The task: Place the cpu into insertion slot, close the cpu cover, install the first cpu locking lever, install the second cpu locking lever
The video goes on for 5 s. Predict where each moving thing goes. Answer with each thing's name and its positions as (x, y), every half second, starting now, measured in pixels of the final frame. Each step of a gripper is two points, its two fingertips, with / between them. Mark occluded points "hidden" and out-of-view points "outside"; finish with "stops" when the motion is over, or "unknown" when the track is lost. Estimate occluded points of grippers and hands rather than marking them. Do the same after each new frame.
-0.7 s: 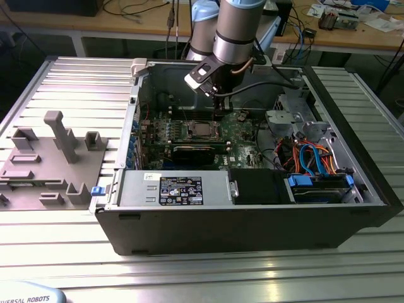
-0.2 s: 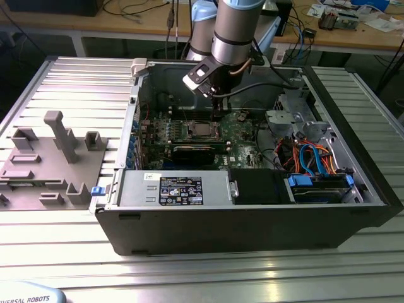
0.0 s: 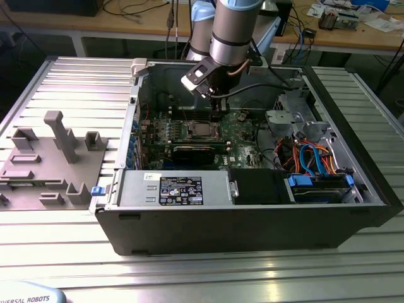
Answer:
metal CPU socket cover: (213, 126) (212, 126) (211, 126) (211, 126) (210, 126) (210, 126) (209, 126) (209, 126) (207, 127) (205, 128) (203, 129)
gripper: (214, 121)/(214, 121) (212, 122)/(212, 122) (211, 122)/(211, 122) (210, 122)/(210, 122) (209, 123)/(209, 122) (209, 123)/(209, 123) (208, 123)/(208, 123) (207, 123)/(207, 123) (206, 124)/(206, 124) (204, 125)/(204, 125) (200, 126)/(200, 126)

